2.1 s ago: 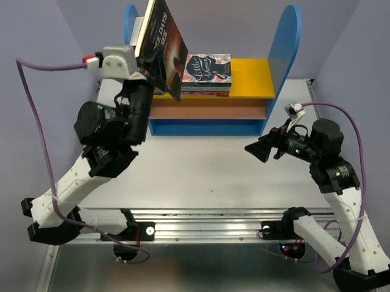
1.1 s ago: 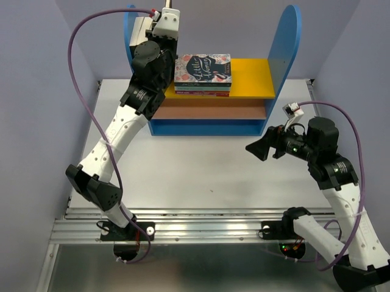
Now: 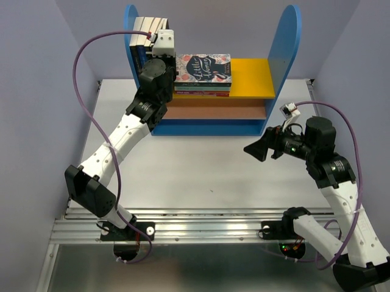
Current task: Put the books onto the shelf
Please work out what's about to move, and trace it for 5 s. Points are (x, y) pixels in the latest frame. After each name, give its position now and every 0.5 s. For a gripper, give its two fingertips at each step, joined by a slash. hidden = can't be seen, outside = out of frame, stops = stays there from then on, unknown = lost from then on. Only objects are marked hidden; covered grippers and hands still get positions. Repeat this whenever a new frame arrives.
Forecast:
robot's left gripper: (163, 51)/(166, 51) (159, 51)/(171, 51) (149, 36)/(166, 34) (142, 35)/(160, 31) (125, 20)/(153, 11) (139, 84)/(164, 89) (167, 85)/(186, 93) (169, 76)/(185, 88) (173, 75)/(187, 87) (177, 76)/(189, 92) (181, 79)/(191, 95)
robot's right gripper: (244, 148)/(257, 142) (244, 149)/(257, 143) (244, 151)/(256, 145) (243, 151)/(256, 145) (241, 153)/(253, 148) (241, 155)/(252, 149) (241, 158)/(252, 151) (241, 157)/(252, 151) (241, 156)/(252, 150) (240, 154)/(251, 148) (239, 152)/(250, 148)

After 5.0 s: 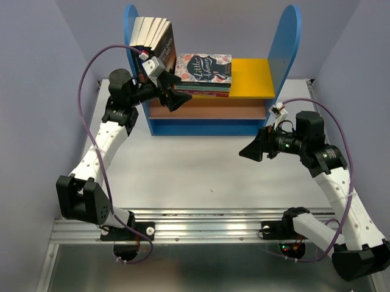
floral Little Women book: (204, 69) (204, 69) (204, 69) (204, 69) (204, 69) (203, 69) (202, 69) (196, 68) (193, 68) stops
teal book: (203, 75) (203, 75) (203, 75) (203, 75) (203, 75) (202, 75) (202, 75) (196, 74) (193, 74) stops
red book: (203, 80) (203, 80) (203, 80) (203, 80) (203, 80) (203, 80) (202, 80) (197, 79) (194, 78) stops
robot's left gripper: (181, 79)/(191, 95) (181, 77)/(191, 93) (171, 76)/(184, 93) (125, 107)/(141, 96) (129, 126)/(144, 111) (132, 120)/(148, 107) (141, 111)/(157, 101) (140, 111)/(157, 101) (144, 111)/(161, 102) (126, 93)/(145, 84) (114, 125)/(132, 111)
robot's right gripper: (239, 152)/(250, 148) (240, 152)/(251, 147) (242, 146)/(255, 143) (252, 98)/(260, 99) (238, 81)/(238, 81) (235, 77)/(235, 77) (231, 77)/(231, 77) (221, 73)/(221, 73) (220, 74)/(233, 71) (223, 75)/(246, 71) (244, 108)/(267, 106)

